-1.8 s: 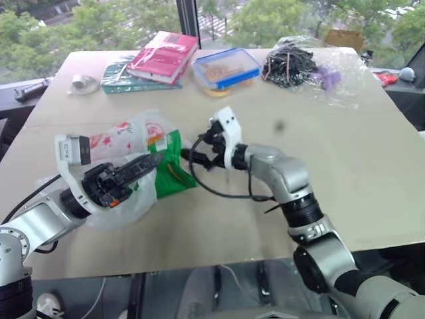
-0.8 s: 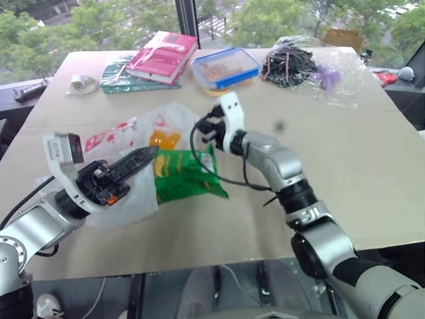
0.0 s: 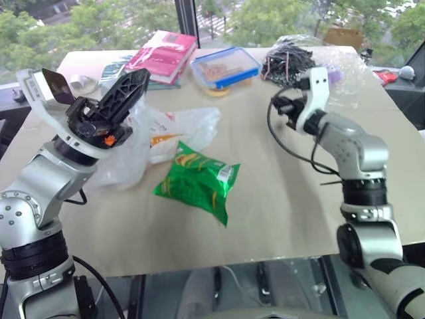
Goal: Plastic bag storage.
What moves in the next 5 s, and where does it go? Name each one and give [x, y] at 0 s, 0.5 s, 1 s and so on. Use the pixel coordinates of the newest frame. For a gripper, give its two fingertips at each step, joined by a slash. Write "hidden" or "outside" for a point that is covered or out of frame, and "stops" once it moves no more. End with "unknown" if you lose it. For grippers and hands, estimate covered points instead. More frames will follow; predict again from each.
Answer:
white plastic bag with red print: [138, 136] [139, 154] [136, 162] [134, 163] [133, 163] [133, 162] [128, 157] [123, 152] [123, 151] [124, 157] [126, 160]
green chip packet: [199, 181] [199, 181] [199, 181] [200, 181] [201, 180] [203, 170] [196, 150] [163, 148] [149, 138] [156, 151] [166, 145]
left gripper: [145, 69]/[149, 72] [146, 135]/[148, 138] [148, 168]/[149, 171] [161, 160]/[163, 163] [175, 152]/[176, 155] [181, 156]/[183, 161] [188, 167]/[193, 175] [189, 164]/[194, 171] [194, 151]/[198, 154] [198, 139]/[202, 143] [196, 141]/[199, 144]
right gripper: [272, 100]/[272, 102] [250, 148]/[251, 151] [235, 171]/[236, 175] [223, 174]/[226, 179] [212, 177]/[216, 184] [213, 171]/[215, 175] [206, 152]/[207, 155] [169, 148]/[171, 151] [153, 137]/[155, 141] [163, 146]/[164, 150] [171, 134]/[175, 137]

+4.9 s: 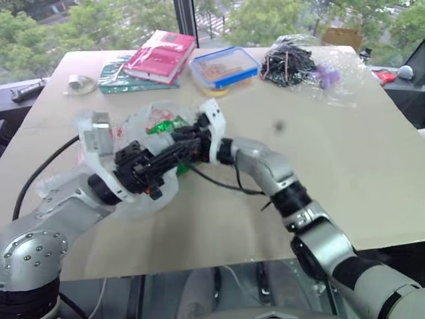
white plastic bag with red print: [126, 159] [126, 162] [126, 165] [149, 158] [178, 150] [203, 146] [206, 152] [207, 151] [218, 118] [234, 67] [237, 61]
green chip packet: [165, 145] [171, 148] [178, 150] [202, 156] [234, 164] [250, 169] [250, 170] [252, 170] [260, 172] [272, 176] [272, 178]
orange drink bottle: hidden hidden hidden hidden [209, 146] hidden [229, 148] [229, 148] [226, 142] [225, 129] [231, 119]
left gripper: [198, 139]/[201, 142] [189, 150]/[191, 153] [179, 161]/[182, 163] [178, 162]/[180, 164] [177, 159]/[178, 162] [214, 179]/[216, 185] [246, 199]/[248, 213] [259, 208]/[260, 232] [270, 215]/[272, 241] outside outside
right gripper: [170, 134]/[171, 138] [177, 134]/[188, 133] [185, 135]/[205, 127] [210, 106]/[222, 104] [242, 72]/[244, 74] [280, 86]/[280, 90] [288, 112]/[288, 116] [290, 115]/[290, 118] [305, 95]/[306, 98] [327, 56]/[329, 59] [330, 40]/[331, 43]

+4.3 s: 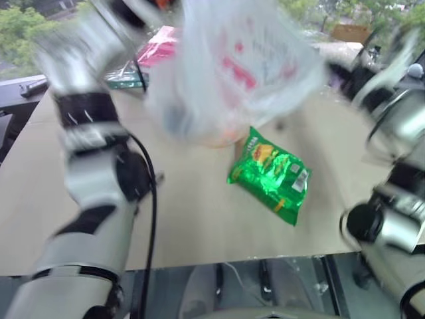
white plastic bag with red print: [232, 70] [236, 64] [240, 58] [244, 66] [250, 108] [253, 110] [253, 111] [252, 111] [251, 111] [255, 108] [243, 99]
green chip packet: [272, 175] [272, 177] [272, 179] [273, 180] [274, 176] [274, 179] [269, 181] [272, 173] [274, 165] [273, 134] [252, 108]
orange drink bottle: [222, 133] [228, 123] [234, 113] [241, 108] [247, 116] [247, 118] [246, 119] stops
left gripper: outside outside outside outside [225, 53]/[227, 56] [228, 58]/[230, 60] [231, 61]/[233, 63] [230, 61]/[232, 63] [229, 61]/[230, 64] [230, 107]/[232, 109] [238, 125]/[240, 129]
right gripper: [326, 62]/[327, 66] [329, 46]/[330, 50] [332, 30]/[333, 34] [333, 41]/[334, 45] [316, 137]/[323, 138] [299, 175]/[317, 175] [292, 184]/[316, 187] [285, 179]/[299, 182] [278, 173]/[282, 177] [279, 134]/[283, 136] [244, 106]/[247, 107]

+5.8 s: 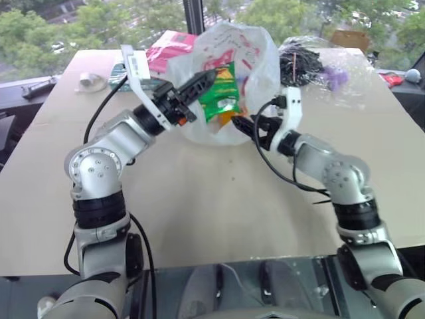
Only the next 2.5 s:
white plastic bag with red print: [226, 84] [224, 86] [229, 70] [260, 58] [295, 88] [293, 134]
green chip packet: [218, 92] [218, 88] [225, 81] [252, 80] [281, 97] [293, 116]
orange drink bottle: [229, 114] [229, 114] [233, 108] [269, 104] [306, 117] [300, 145]
left gripper: [214, 70]/[216, 72] [218, 60]/[220, 63] [214, 58]/[216, 60] outside outside [204, 142]/[222, 156]
right gripper: [232, 118]/[250, 116] [238, 98]/[265, 97] [248, 81]/[262, 80] outside outside [319, 209]/[337, 206]

